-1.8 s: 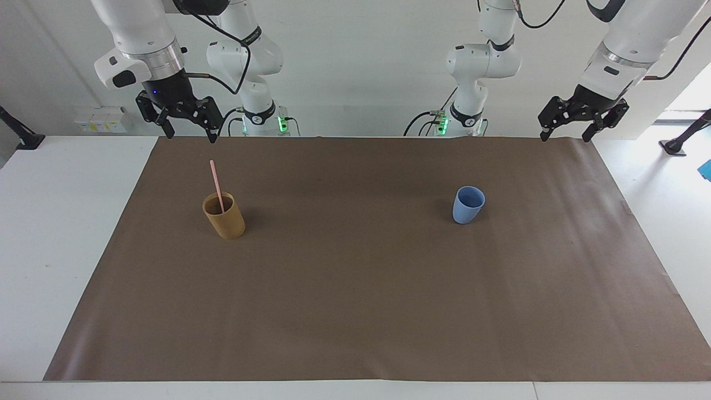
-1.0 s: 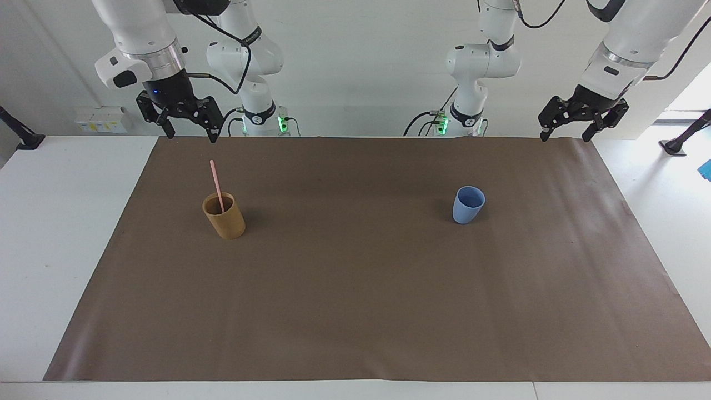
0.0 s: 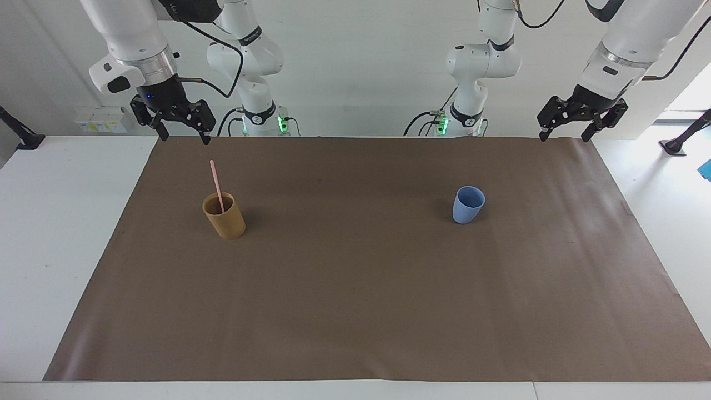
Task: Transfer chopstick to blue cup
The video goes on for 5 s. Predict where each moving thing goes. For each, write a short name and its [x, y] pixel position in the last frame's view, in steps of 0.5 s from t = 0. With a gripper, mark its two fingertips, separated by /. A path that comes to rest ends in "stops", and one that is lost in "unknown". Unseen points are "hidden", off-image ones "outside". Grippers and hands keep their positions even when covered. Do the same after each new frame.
pink chopstick: [219, 197] [219, 197] [219, 197] [219, 197] [219, 197] [220, 197] [222, 195] [211, 179] [215, 161] [218, 157] [236, 148]
blue cup: [468, 204] [468, 204] [468, 204] [468, 204] [468, 204] [467, 205] [465, 207] [441, 196] [387, 201] [374, 204] [367, 204]
robot's left gripper: [545, 138]/[585, 138] [544, 141]/[583, 141] [514, 181]/[548, 180] [479, 195]/[508, 195] [465, 198]/[492, 198] [475, 205]/[478, 205] [480, 212]/[481, 212] [460, 195]/[461, 195] [398, 198]/[400, 198] [374, 203]/[376, 203] [373, 203]/[375, 203]
robot's right gripper: [167, 138]/[206, 142] [169, 138]/[208, 141] [175, 146]/[212, 150] [182, 167]/[218, 168] [198, 175]/[222, 175] [211, 176]/[221, 175] [215, 174]/[218, 174] [202, 151]/[205, 151] [206, 134]/[209, 133] [222, 121]/[224, 121] [238, 118]/[240, 118]

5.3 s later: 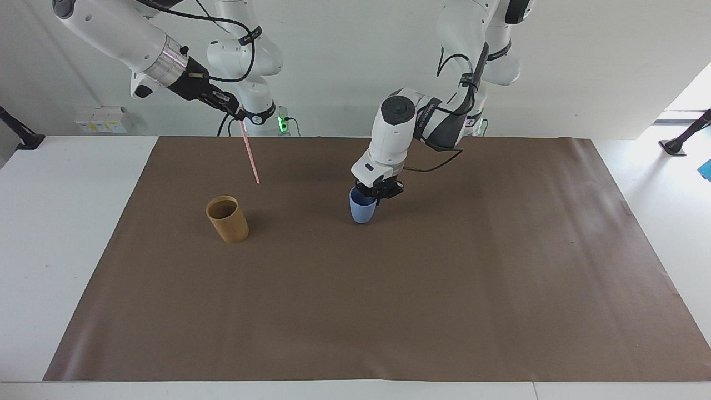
pink chopstick: [248, 143] [252, 144] [252, 144] [252, 144] [256, 144] [289, 140] [330, 152] [354, 168] [352, 180] [352, 186] [358, 190]
robot's left gripper: [374, 205]/[375, 205] [372, 205]/[373, 205] [370, 205]/[371, 205] [368, 209]/[374, 209] [371, 199]/[402, 201] [459, 183]/[494, 188] [522, 177]/[558, 183] [553, 143]/[593, 148] [554, 123]/[597, 128] [545, 120]/[585, 125] [544, 121]/[583, 125]
robot's right gripper: [244, 117]/[246, 117] [247, 117]/[249, 118] [247, 117]/[249, 118] [247, 117]/[249, 118] [254, 115]/[255, 116] [284, 114]/[285, 115] [330, 131]/[331, 133] [355, 146]/[356, 147] [352, 157]/[353, 159] [353, 166]/[354, 168] [349, 159]/[362, 173]

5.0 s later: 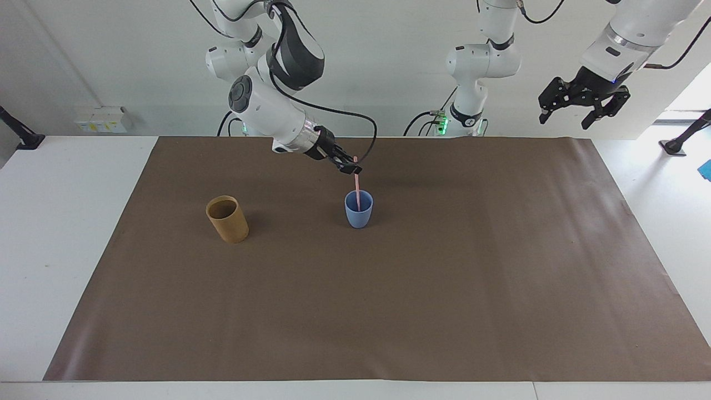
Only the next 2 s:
robot's right gripper: [350, 160]/[362, 173] [322, 155]/[343, 168] [247, 159]/[280, 163] [198, 132]/[239, 133] [181, 128]/[224, 129]

